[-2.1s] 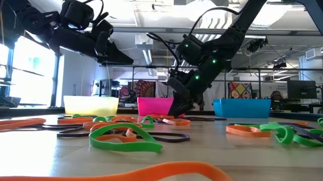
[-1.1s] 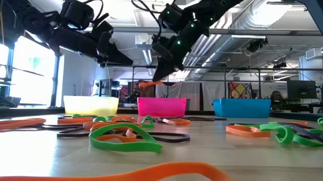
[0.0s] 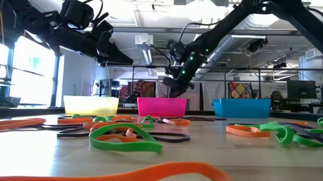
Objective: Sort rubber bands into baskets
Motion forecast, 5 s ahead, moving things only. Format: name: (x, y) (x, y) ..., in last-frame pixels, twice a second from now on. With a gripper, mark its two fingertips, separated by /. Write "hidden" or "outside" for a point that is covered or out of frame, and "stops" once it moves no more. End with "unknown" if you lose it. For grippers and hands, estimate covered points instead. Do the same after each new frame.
orange rubber band: (177, 122) (177, 122) (177, 122) (177, 122) (177, 122) (177, 121) (176, 113) (174, 99) (169, 92) (167, 99) hidden
robot's right gripper: (170, 100)/(170, 100) (169, 99)/(172, 99) (157, 83)/(157, 83) (172, 105)/(172, 105) (181, 115)/(183, 116) (184, 123)/(184, 123) (176, 98)/(176, 98) (175, 88)/(175, 88) (170, 89)/(170, 89) (170, 104)/(170, 104) (170, 107)/(172, 106)

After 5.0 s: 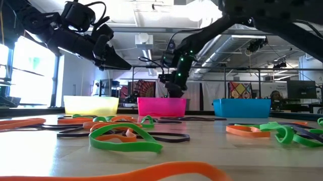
robot's right gripper: (170, 107)/(172, 106) (171, 93)/(171, 93) (161, 81)/(161, 81) (173, 80)/(173, 80) (193, 93)/(193, 93) (191, 92)/(191, 92) (192, 93)/(193, 93) (221, 108)/(220, 109) (252, 117)/(247, 116) (285, 120)/(273, 119) (297, 132)/(286, 130)

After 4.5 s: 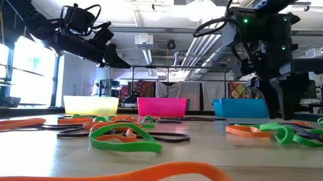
orange rubber band: (296, 124) (296, 123) (260, 115) (199, 103) (179, 100) (164, 99) hidden hidden hidden hidden hidden
robot's left gripper: (131, 67)/(131, 67) (131, 67)/(131, 67) (131, 67)/(131, 67) (134, 60)/(134, 60) (134, 60)/(134, 60) (134, 60)/(134, 60) (134, 60)/(134, 60) (133, 63)/(133, 63) (132, 66)/(132, 66) (130, 67)/(130, 67) (117, 73)/(117, 73)
robot's right gripper: (285, 120)/(273, 119) (297, 132)/(286, 130) (265, 116)/(265, 116) (185, 86)/(185, 86) (172, 81)/(172, 81) (162, 97)/(162, 97) (160, 104)/(161, 104) (156, 92)/(156, 92) (141, 88)/(141, 88) (146, 85)/(146, 85) (166, 84)/(166, 84)

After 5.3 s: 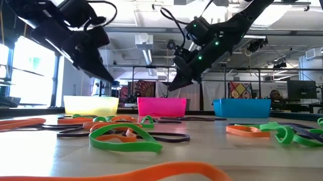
orange rubber band: (122, 119) (122, 119) (122, 119) (122, 119) (122, 119) (122, 119) (124, 114) (135, 97) (153, 85) hidden hidden
robot's left gripper: (113, 82)/(112, 82) (113, 106)/(113, 105) (119, 120)/(120, 119) (119, 119)/(119, 119) (120, 99)/(120, 99) (116, 117)/(117, 116) (117, 118)/(117, 118) (141, 81)/(141, 81) (153, 80)/(153, 80) (157, 94)/(157, 94) (157, 93)/(158, 93)
robot's right gripper: (169, 90)/(169, 90) (168, 89)/(168, 89) (168, 89)/(168, 89) (168, 89)/(168, 89) (168, 89)/(168, 89) (167, 89)/(167, 89) (167, 89)/(167, 89) (165, 87)/(165, 87) (163, 84)/(163, 84) (165, 84)/(165, 84) (166, 85)/(166, 85)

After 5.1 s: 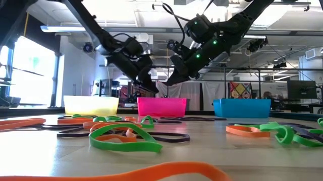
orange rubber band: (21, 122) (21, 122) (21, 122) (21, 122) (21, 122) (23, 121) (34, 116) (45, 112) (72, 105) (110, 97) (149, 89)
robot's left gripper: (156, 92)/(158, 91) (139, 72)/(139, 72) (91, 84)/(89, 81) (41, 96)/(39, 94) (32, 113)/(31, 111) (21, 123)/(20, 122) (27, 118)/(25, 116) (34, 119)/(34, 118) (88, 97)/(88, 97) (132, 77)/(132, 77) (157, 81)/(157, 81)

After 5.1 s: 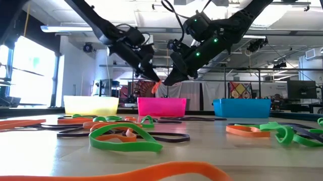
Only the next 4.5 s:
orange rubber band: (156, 87) (163, 94) hidden hidden hidden hidden hidden hidden hidden hidden
robot's left gripper: (159, 82)/(159, 82) (165, 89)/(165, 89) (166, 76)/(167, 76) (152, 67)/(152, 67) (135, 70)/(135, 70) (106, 89)/(105, 89) (80, 104)/(80, 102) (79, 117)/(78, 117) (82, 118)/(81, 118) (84, 116)/(84, 116)

